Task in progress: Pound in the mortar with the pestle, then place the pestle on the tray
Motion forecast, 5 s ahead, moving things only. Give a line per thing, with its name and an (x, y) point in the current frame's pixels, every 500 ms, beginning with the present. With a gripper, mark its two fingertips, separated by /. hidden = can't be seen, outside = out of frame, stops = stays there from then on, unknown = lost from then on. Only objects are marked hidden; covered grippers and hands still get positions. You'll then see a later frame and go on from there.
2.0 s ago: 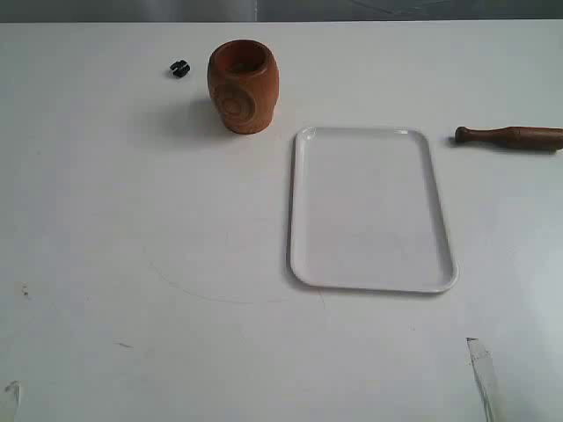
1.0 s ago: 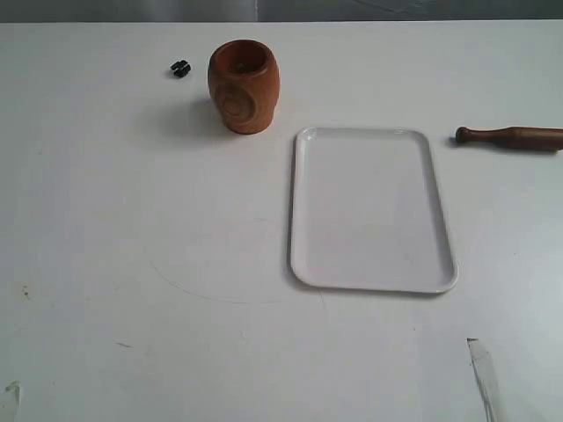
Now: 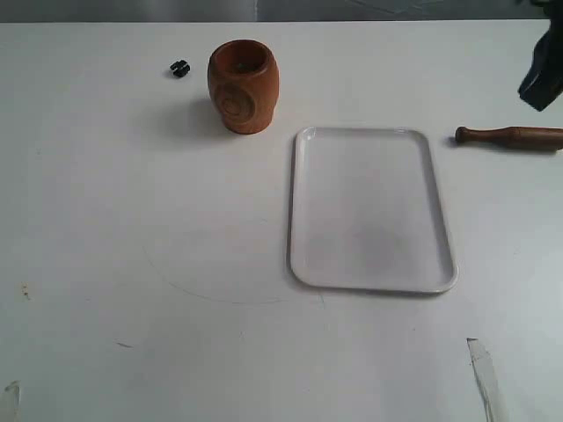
brown wooden pestle: (514, 138) (514, 138) (514, 138) (514, 141) (515, 147) (501, 128) (432, 62) (299, 14) (275, 25) (252, 36) (233, 32)
robot's right gripper: (533, 93)/(533, 93) (486, 118)/(505, 62) (486, 148)/(511, 94) (473, 145)/(501, 100) (471, 155)/(487, 123) (462, 118)/(469, 106) (429, 44)/(442, 33) outside outside (198, 13)/(207, 2) (199, 1)/outside

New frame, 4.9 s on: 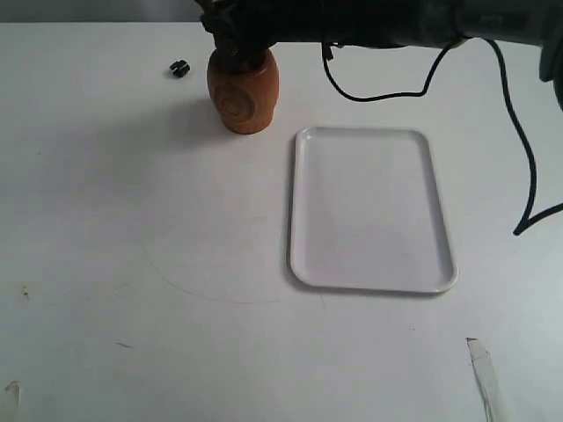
brown wooden pestle: (233, 45) (233, 22) (234, 33) (239, 33) (242, 47) (250, 28) (305, 45) (387, 104) (393, 163) (379, 203) (369, 204)
brown wooden mortar: (244, 86) (244, 86) (244, 86) (248, 90) (255, 96) (259, 98) stops
robot's right gripper: (201, 22)/(210, 11) (204, 35)/(214, 24) outside (199, 37)/(208, 26) (203, 0)/outside (205, 5)/outside outside (383, 37)/(403, 28) (361, 164)/(377, 161) (349, 170)/(380, 164) (443, 107)/(474, 100)

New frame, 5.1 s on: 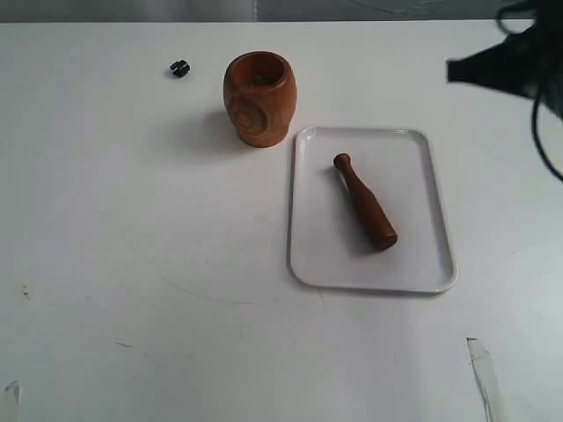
robot's right gripper: (507, 59)/(524, 57) outside outside (561, 176)/(561, 176) (555, 206)/(555, 206) (524, 258)/(524, 258) outside outside stops

